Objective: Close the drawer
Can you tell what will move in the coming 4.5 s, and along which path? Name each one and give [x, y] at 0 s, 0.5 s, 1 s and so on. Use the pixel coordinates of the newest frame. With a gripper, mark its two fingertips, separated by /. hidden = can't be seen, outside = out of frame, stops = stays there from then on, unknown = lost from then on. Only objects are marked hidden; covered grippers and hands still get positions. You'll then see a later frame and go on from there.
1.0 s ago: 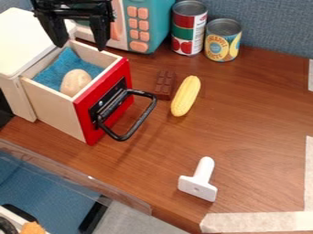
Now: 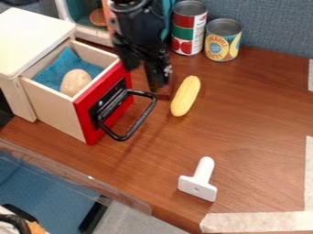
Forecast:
wooden drawer with red front: [81, 93] [81, 93] [81, 93] [81, 93] [73, 89] [54, 81] [46, 77] [40, 75] [35, 73] [32, 72]
potato: [76, 84] [76, 84] [76, 84] [76, 84] [68, 80] [48, 72] hidden hidden hidden hidden
blue cloth: [67, 74] [67, 74] [67, 74] [67, 74] [59, 71] [42, 64] hidden hidden hidden hidden
black robot gripper: [131, 69]/[156, 89] [153, 77]/[161, 101] [165, 98]/[158, 128] [161, 114]/[149, 144] [148, 121]/[134, 149] [121, 114]/[108, 141] [109, 111]/[98, 138] [101, 109]/[91, 136] [94, 107]/[85, 135] [105, 107]/[97, 138]

